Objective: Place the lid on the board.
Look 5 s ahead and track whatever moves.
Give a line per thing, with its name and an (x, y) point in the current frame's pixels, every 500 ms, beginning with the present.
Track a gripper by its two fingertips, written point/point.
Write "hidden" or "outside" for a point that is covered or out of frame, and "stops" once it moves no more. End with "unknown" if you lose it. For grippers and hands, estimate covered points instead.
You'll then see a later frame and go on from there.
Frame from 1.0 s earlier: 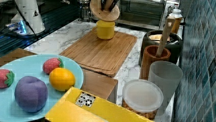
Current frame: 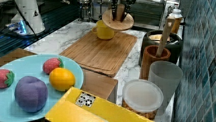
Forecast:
round wooden lid with peg handle: (118, 20) (112, 22) (106, 24) (100, 26) (97, 33) (94, 43) (92, 50) (93, 52) (94, 54) stops
black robot gripper: (113, 20)/(121, 21) (107, 22)/(116, 23) (101, 24)/(110, 25) (95, 27)/(104, 28) (92, 34)/(101, 36) (89, 44)/(98, 45) (87, 48)/(99, 51) (87, 46)/(104, 50) (88, 44)/(108, 49) (89, 44)/(110, 48) (91, 44)/(111, 48)

